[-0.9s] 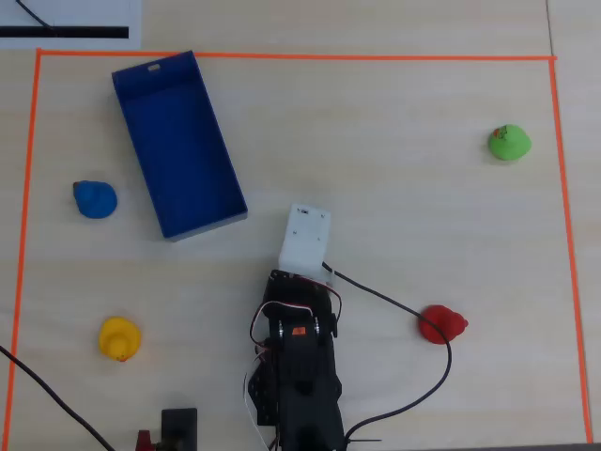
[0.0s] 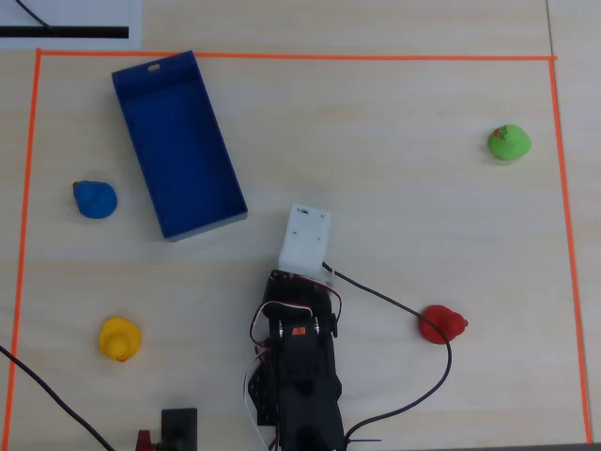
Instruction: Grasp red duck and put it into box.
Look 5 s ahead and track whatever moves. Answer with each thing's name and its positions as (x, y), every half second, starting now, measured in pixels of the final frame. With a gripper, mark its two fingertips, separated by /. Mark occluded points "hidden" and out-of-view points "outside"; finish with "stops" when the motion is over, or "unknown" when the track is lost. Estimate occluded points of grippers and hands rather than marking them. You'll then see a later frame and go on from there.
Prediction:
gripper: (291, 278)/(290, 277) (291, 278)/(290, 277) (291, 278)/(290, 277) (291, 278)/(290, 277) (291, 278)/(290, 277) (291, 278)/(290, 277) (290, 278)/(289, 278) (298, 272)/(297, 272) (420, 210)/(404, 197) (496, 285)/(470, 252) (508, 345)/(484, 308)

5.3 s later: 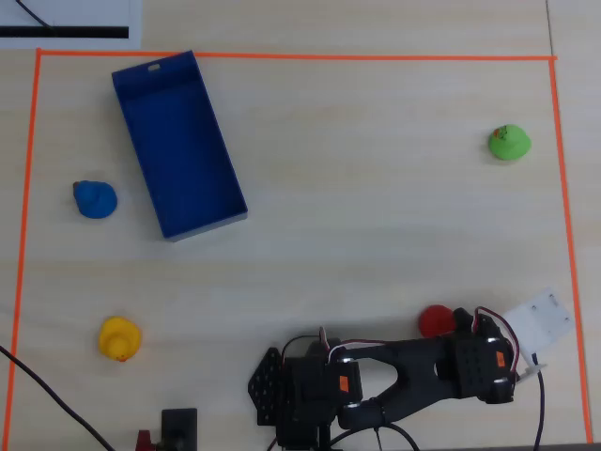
red rubber duck: (441, 324) (441, 324) (443, 325) (441, 301) (426, 204) hidden hidden (210, 185) stops
gripper: (484, 354)/(461, 318) (465, 345)/(445, 311) (454, 342)/(434, 308) (447, 332)/(442, 323) (354, 164)/(349, 156) (180, 160)/(174, 155) (185, 163)/(152, 145) (274, 103)/(274, 103) (289, 222)/(289, 222) (288, 257)/(288, 257) (290, 278)/(290, 277)

